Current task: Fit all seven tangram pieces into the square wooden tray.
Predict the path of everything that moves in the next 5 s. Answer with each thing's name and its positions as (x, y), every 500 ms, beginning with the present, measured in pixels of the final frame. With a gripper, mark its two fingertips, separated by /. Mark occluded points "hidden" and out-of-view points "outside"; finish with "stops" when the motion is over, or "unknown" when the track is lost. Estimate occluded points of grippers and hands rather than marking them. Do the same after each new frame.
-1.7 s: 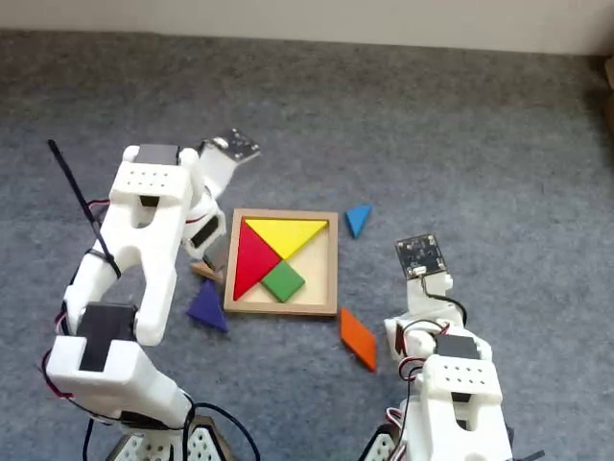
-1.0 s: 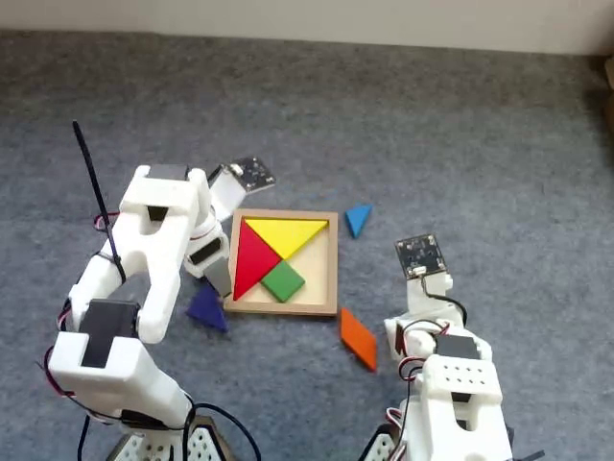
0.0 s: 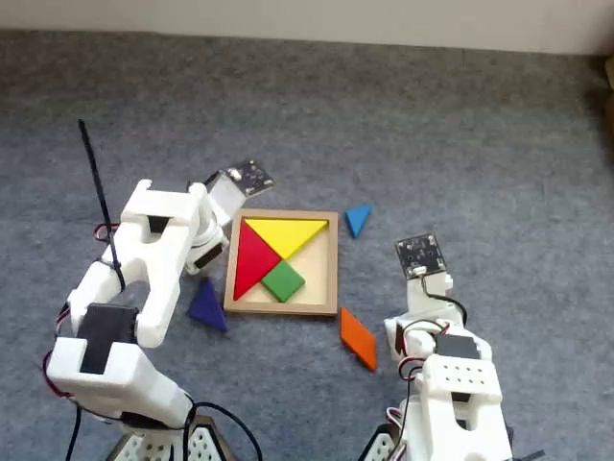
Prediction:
green square: (283, 281) (283, 281) (283, 281) (283, 281) (286, 280) (291, 278) (293, 278) (295, 277) (300, 275) stops
left gripper: (194, 261)/(203, 272) (225, 268)/(238, 277) (248, 284)/(262, 288) (255, 296)/(271, 295) (258, 299)/(282, 292) (259, 300)/(312, 286) (259, 300)/(316, 283) (258, 301)/(317, 284) (256, 304)/(312, 291) (252, 297)/(311, 274) (248, 282)/(313, 242)

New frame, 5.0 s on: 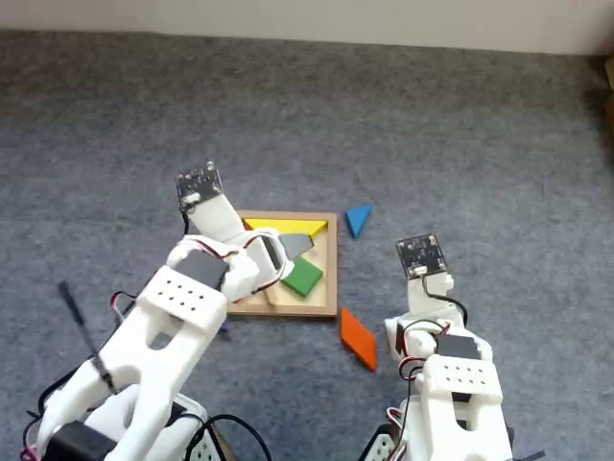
left gripper: (248, 282)/(313, 242) (254, 290)/(318, 259) (257, 300)/(315, 276) (258, 303)/(324, 277) (259, 305)/(325, 285) (267, 305)/(339, 292) (269, 303)/(345, 287) (268, 304)/(345, 289) (266, 307)/(345, 293) stops

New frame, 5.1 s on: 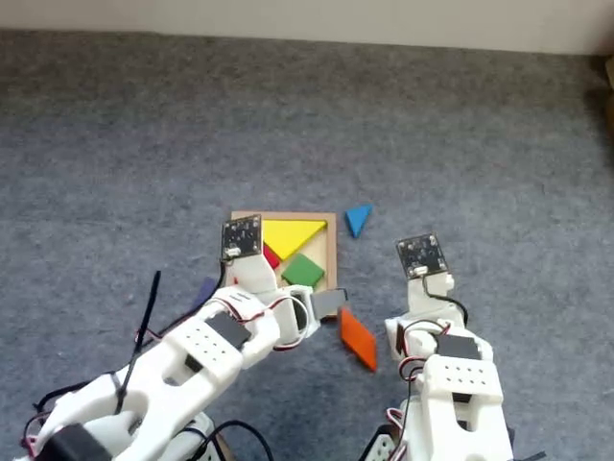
tan wooden triangle: hidden hidden hidden (281, 295) (281, 295) (281, 295) (273, 296) (262, 296) (258, 297) stops
green square: (303, 274) (303, 274) (303, 274) (303, 274) (303, 274) (303, 274) (298, 278) (292, 284) (289, 286) (289, 286) (281, 285)
left gripper: (266, 308)/(346, 295) (228, 297)/(284, 284) (191, 285)/(222, 273) (158, 275)/(170, 264) (144, 274)/(155, 262) (129, 273)/(140, 260) stops
right gripper: (407, 331)/(420, 329) (409, 330)/(423, 328) (412, 329)/(425, 327) (406, 326)/(419, 324) (368, 314)/(380, 309) (331, 301)/(342, 295) (313, 298)/(324, 291) (301, 296)/(311, 290) (300, 292)/(310, 285) (307, 285)/(317, 279) (302, 289)/(313, 282)

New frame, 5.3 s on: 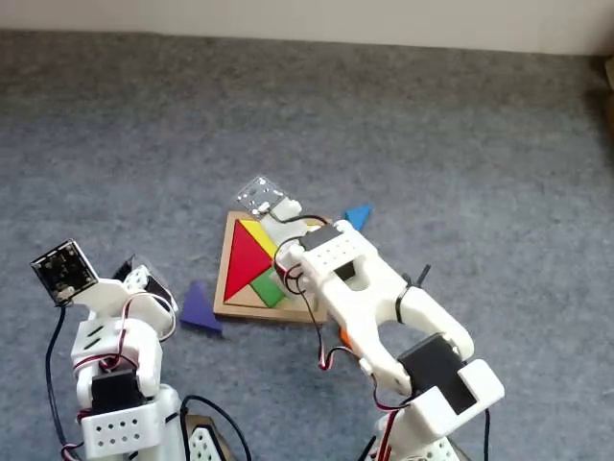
small blue triangle: (358, 219) hidden hidden (358, 219) (358, 219) (358, 220) (357, 222) (360, 225) (331, 241) (311, 257) (300, 270)
right gripper: (291, 293)/(301, 286) (316, 244)/(327, 238) (335, 232)/(354, 226) (343, 224)/(371, 221) (336, 218)/(371, 218) (333, 211)/(371, 213) (335, 214)/(371, 215) (343, 219)/(374, 220) (314, 238)/(343, 235) (292, 255)/(322, 250) (279, 269)/(311, 263)

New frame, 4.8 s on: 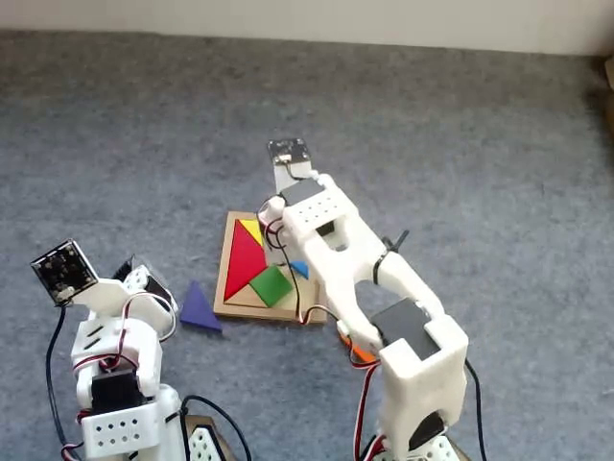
small blue triangle: (301, 266) (298, 277) (299, 276) hidden hidden hidden (296, 267) hidden hidden (288, 263) (288, 263)
left gripper: (127, 273)/(137, 259) (127, 273)/(137, 259) (127, 273)/(137, 259) (127, 273)/(137, 259) (127, 273)/(137, 259) (127, 273)/(137, 259) (127, 273)/(137, 259) (127, 273)/(137, 259) (125, 275)/(136, 263) (106, 287)/(118, 280) (74, 306)/(87, 297)
right gripper: (282, 264)/(312, 259) (273, 276)/(310, 269) (278, 266)/(311, 255) (291, 283)/(311, 276) (281, 292)/(298, 283) (284, 286)/(299, 278) (291, 278)/(305, 270) (273, 286)/(288, 277) (286, 285)/(302, 276) (345, 312)/(363, 305) (347, 335)/(372, 325)

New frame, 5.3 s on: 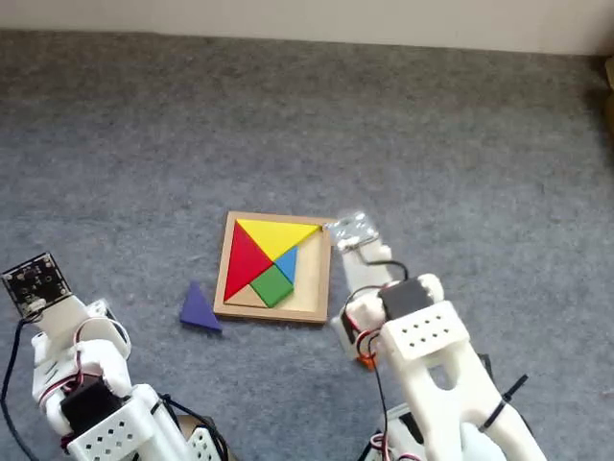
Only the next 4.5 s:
orange parallelogram: (358, 339) hidden hidden hidden hidden (320, 247) (309, 246) (307, 255) (307, 266) (309, 263)
left gripper: (88, 313)/(100, 303) (95, 311)/(106, 302) (96, 312)/(107, 302) (96, 312)/(108, 303) stops
right gripper: (350, 357)/(378, 343) (343, 371)/(377, 349) (346, 376)/(372, 358) (338, 351)/(362, 337) (323, 304)/(349, 295) (308, 258)/(336, 253) (292, 244)/(322, 243) (287, 251)/(321, 251) (287, 257)/(322, 256) (296, 253)/(324, 251)

